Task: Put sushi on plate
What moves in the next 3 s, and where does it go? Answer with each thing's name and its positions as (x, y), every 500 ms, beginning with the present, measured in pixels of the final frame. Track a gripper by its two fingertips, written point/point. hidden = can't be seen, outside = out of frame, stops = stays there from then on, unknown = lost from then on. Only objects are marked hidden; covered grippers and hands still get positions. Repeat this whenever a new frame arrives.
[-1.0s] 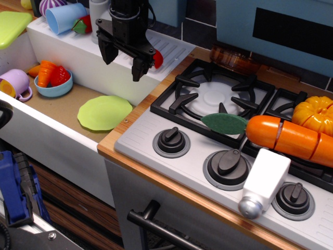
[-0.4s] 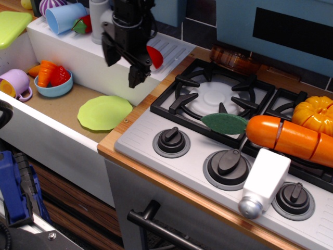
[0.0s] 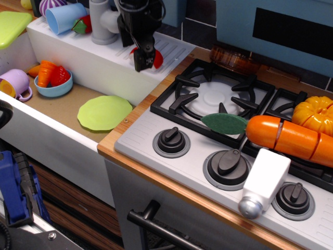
red and white sushi: (146, 58) (146, 58) (146, 58) (145, 58) (145, 61) (124, 59) (109, 72)
black gripper: (126, 46)/(143, 70) (134, 42)/(147, 66) (139, 43)/(151, 68) (141, 49)/(152, 72) (142, 57)/(150, 73) (119, 58)/(132, 72) (101, 71)/(119, 86)

